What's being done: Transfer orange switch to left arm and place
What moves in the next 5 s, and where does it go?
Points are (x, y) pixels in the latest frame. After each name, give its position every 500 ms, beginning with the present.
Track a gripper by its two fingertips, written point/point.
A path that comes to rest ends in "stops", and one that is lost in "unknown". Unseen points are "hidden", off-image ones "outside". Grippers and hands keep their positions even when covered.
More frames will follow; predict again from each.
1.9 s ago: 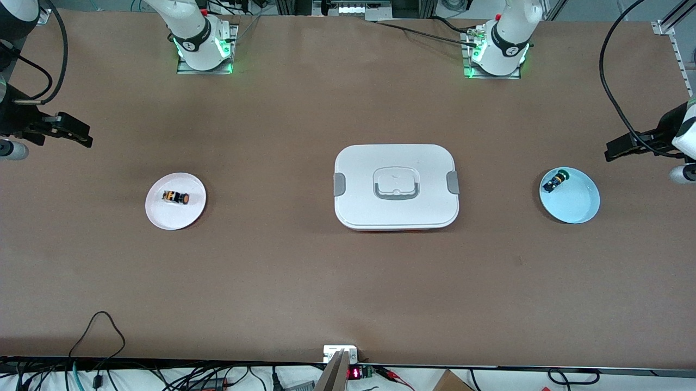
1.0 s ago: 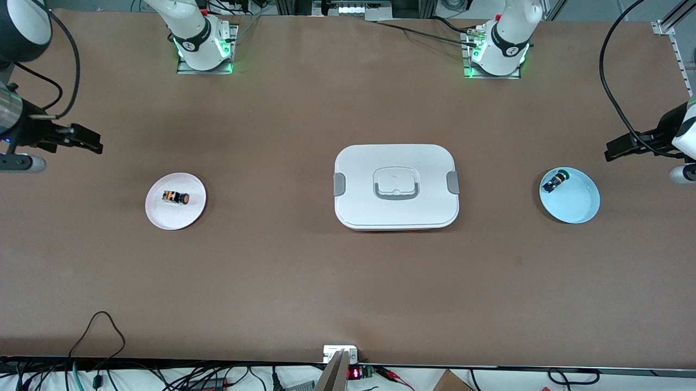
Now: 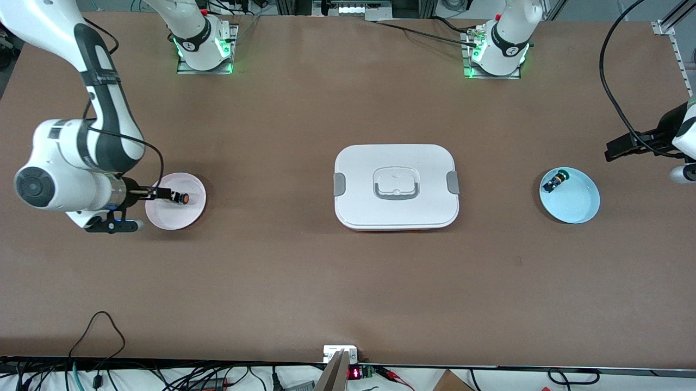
orange and black switch: (176, 197) (176, 197) (176, 197) (176, 197) (176, 197) (176, 196) (175, 196) (174, 196) (180, 189) (186, 182) (197, 173)
robot's right gripper: (137, 194)/(167, 194) (151, 203)/(179, 203) (157, 199)/(185, 200) (161, 196)/(187, 197) (162, 193)/(188, 195) (161, 192)/(187, 193) (161, 192)/(187, 195) (157, 195)/(183, 199) (164, 197)/(184, 199) (163, 193)/(185, 194) (176, 185)/(202, 180)

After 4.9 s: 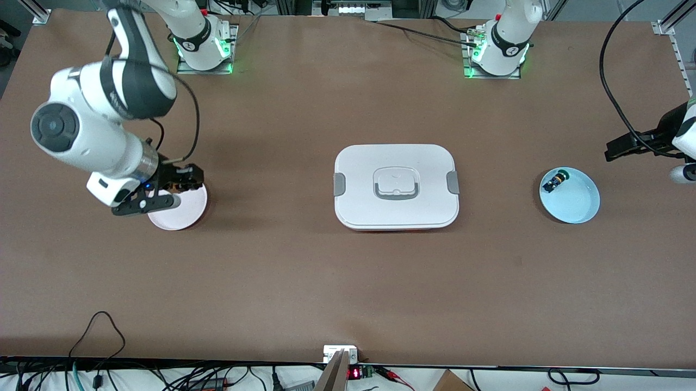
orange and black switch: (193, 175) (226, 159) (259, 142) (302, 143) (348, 146) (374, 146) (374, 145) (376, 145) (408, 158) (468, 168) (490, 169)
robot's left gripper: (607, 157)/(652, 152) (607, 157)/(652, 152) (597, 157)/(639, 153) (525, 151)/(542, 154) (470, 169)/(455, 170) (396, 161)/(391, 165) (368, 153)/(366, 157) (363, 155)/(363, 158) (395, 166)/(394, 169) (474, 177)/(475, 179) (484, 177)/(487, 179)
robot's right gripper: (172, 188)/(198, 184) (204, 171)/(229, 154) (258, 163)/(271, 131) (309, 160)/(310, 127) (359, 165)/(361, 131) (382, 164)/(386, 129) (382, 164)/(386, 129) (382, 165)/(386, 130) (381, 170)/(387, 125) (340, 201)/(349, 156) (278, 223)/(289, 186)

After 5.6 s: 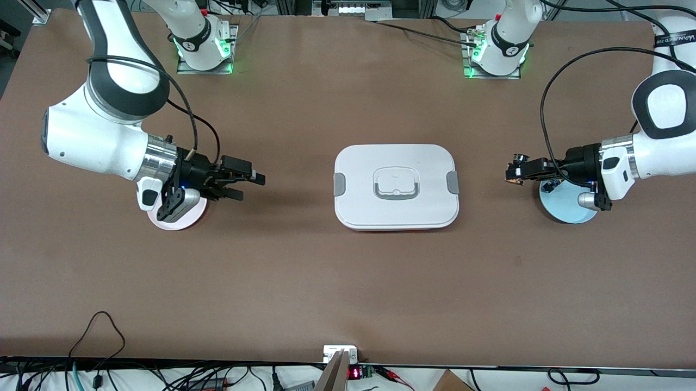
orange and black switch: (517, 169) (530, 174) (543, 180) (549, 181) (571, 178) (575, 182) (578, 191) (577, 196) stops
robot's left gripper: (505, 176)/(511, 178) (506, 177)/(512, 179) (509, 179)/(515, 181) (534, 187)/(543, 187) (562, 183)/(572, 183) (567, 187)/(577, 187) (573, 200)/(584, 200) (568, 202)/(578, 202) (564, 203)/(583, 204) (583, 206)/(619, 210) (599, 154)/(643, 154)
robot's right gripper: (244, 197)/(264, 182) (195, 167)/(226, 164) (113, 164)/(153, 165) (92, 163)/(132, 170) (89, 163)/(129, 171) (91, 163)/(130, 171) (90, 163)/(126, 172) (93, 166)/(129, 174) (58, 161)/(95, 168) (48, 153)/(88, 157) (47, 153)/(88, 157)

